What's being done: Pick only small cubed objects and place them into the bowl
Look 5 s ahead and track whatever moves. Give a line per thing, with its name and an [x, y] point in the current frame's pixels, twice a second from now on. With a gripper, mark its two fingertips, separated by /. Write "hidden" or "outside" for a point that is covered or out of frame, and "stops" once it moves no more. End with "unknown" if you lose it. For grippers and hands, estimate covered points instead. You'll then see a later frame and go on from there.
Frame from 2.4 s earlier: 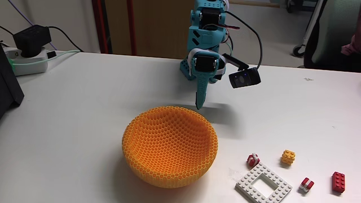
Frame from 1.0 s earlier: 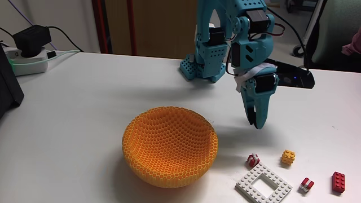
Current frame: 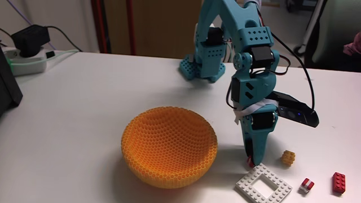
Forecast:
red and white toy cube: [253, 160] [254, 160] [246, 140] [165, 161] [165, 152] [165, 152] [165, 152] [165, 152] [165, 152] [167, 152] [170, 151]
yellow toy cube: [288, 157] [288, 157] [288, 157] [288, 157] [288, 157] [288, 157] [288, 157] [288, 158] [285, 157] [264, 156] [222, 155]
teal robot gripper: [249, 160]/[257, 165] [250, 161]/[257, 166] [243, 140]/[248, 144] [170, 117]/[169, 125] [252, 112]/[264, 114] [286, 136]/[303, 146] [282, 149]/[298, 161] [283, 155]/[297, 164] [281, 157]/[292, 164] [279, 152]/[290, 159] [285, 144]/[298, 150]

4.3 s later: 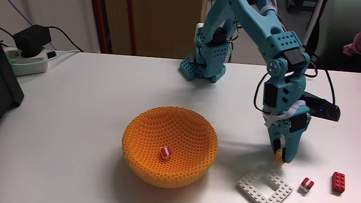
red and white toy cube: [165, 152] [168, 152] [172, 151] [174, 151] stops
yellow toy cube: [280, 156] [239, 155] [197, 155] [164, 154] [164, 154] [164, 154] [164, 154] [164, 154] [164, 152] [164, 149] [164, 146]
red and white toy cube: [306, 185] [306, 185] [306, 185] [306, 185] [306, 185] [306, 185] [307, 186] [307, 186] [277, 180] [227, 170] [177, 159]
teal robot gripper: [276, 156]/[287, 163] [283, 147]/[295, 154] [289, 139]/[303, 144] [295, 136]/[310, 141] [298, 156]/[313, 164] [301, 176]/[316, 187] [302, 179]/[316, 188] [303, 182]/[315, 189] [281, 166]/[290, 173] [244, 138]/[249, 144] [207, 109]/[207, 116]

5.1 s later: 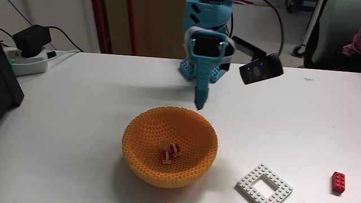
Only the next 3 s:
teal robot gripper: [200, 104]/[199, 110] [212, 99]/[213, 103] [212, 101]/[214, 105] [209, 104]/[210, 108] stops

